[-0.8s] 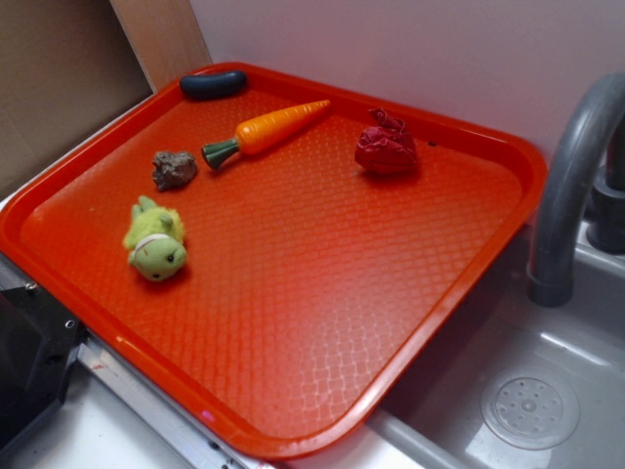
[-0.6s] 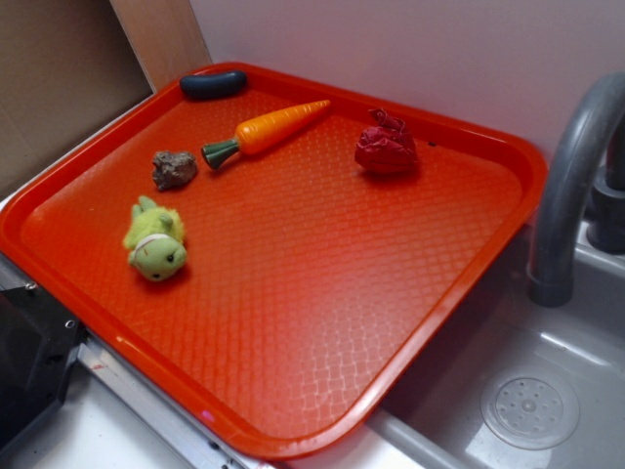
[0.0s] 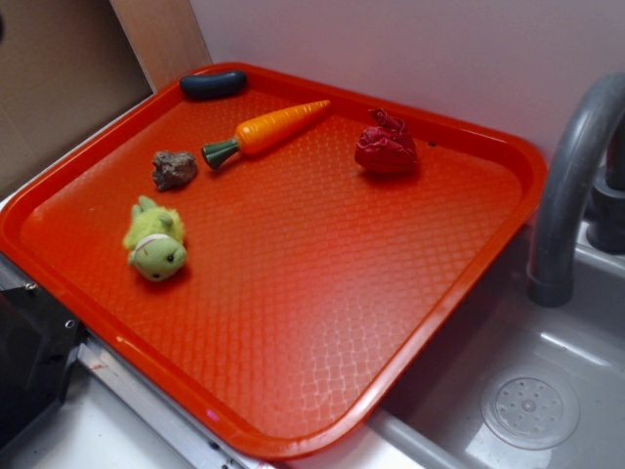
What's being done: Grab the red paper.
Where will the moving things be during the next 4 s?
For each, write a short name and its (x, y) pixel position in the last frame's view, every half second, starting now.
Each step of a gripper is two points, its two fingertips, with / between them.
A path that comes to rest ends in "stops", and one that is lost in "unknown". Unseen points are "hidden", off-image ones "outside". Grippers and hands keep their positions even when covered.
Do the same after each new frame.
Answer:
crumpled red paper: (387, 146) (387, 146) (387, 146) (387, 146) (387, 146) (380, 141) (319, 111) (258, 81) (222, 63)
robot's right gripper: outside (120, 38)/(160, 53) (275, 89)/(309, 113) (348, 125)/(376, 157) (370, 154)/(395, 191) (392, 163)/(410, 189) (388, 173)/(400, 188) (278, 126)/(289, 138) (146, 80)/(154, 85)

